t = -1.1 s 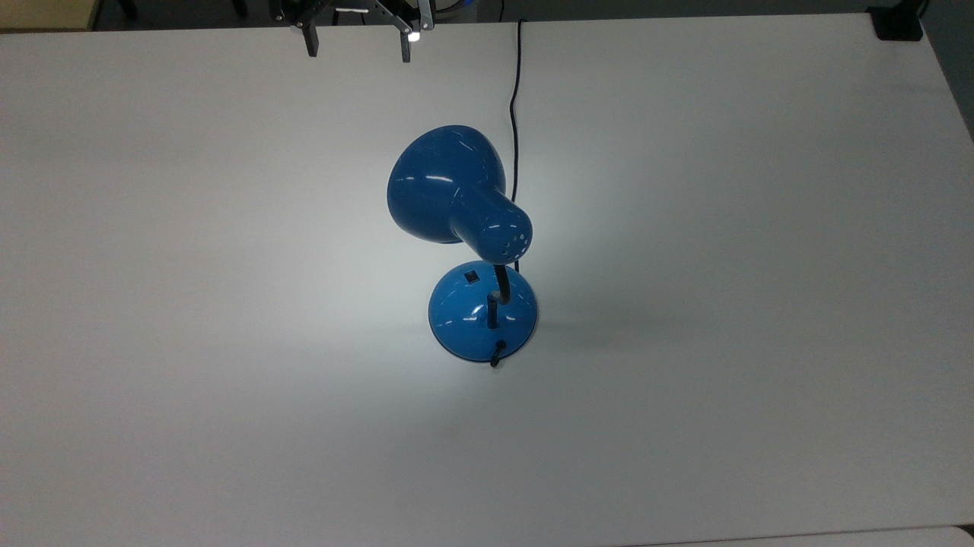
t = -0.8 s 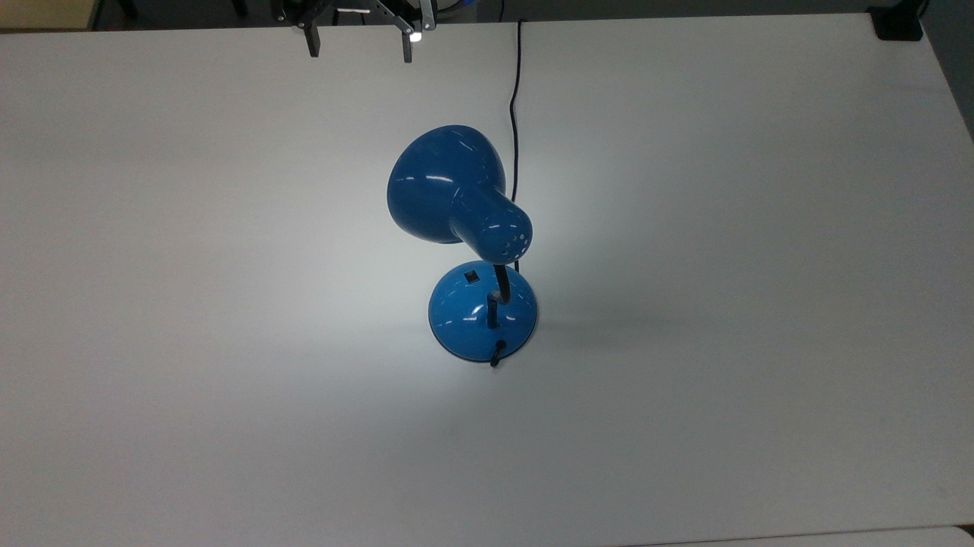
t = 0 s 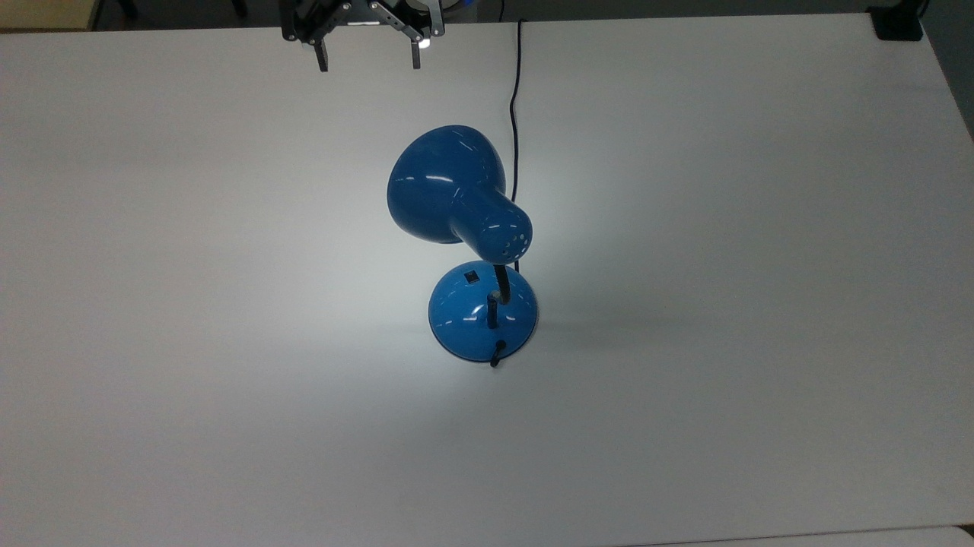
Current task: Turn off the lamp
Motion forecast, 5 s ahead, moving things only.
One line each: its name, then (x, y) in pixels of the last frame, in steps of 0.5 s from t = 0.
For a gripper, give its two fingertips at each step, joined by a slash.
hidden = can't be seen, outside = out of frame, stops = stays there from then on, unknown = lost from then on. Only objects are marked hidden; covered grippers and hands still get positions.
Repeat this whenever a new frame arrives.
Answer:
robot gripper: (324, 70)/(417, 67) (364, 136)/(425, 126) (429, 201)/(452, 194) (460, 258)/(467, 257) (468, 279)/(474, 277) (470, 281)/(476, 279) (470, 281)/(476, 280) (467, 277)/(473, 275) (460, 268)/(466, 267) (435, 219)/(449, 216) (383, 104)/(448, 97)

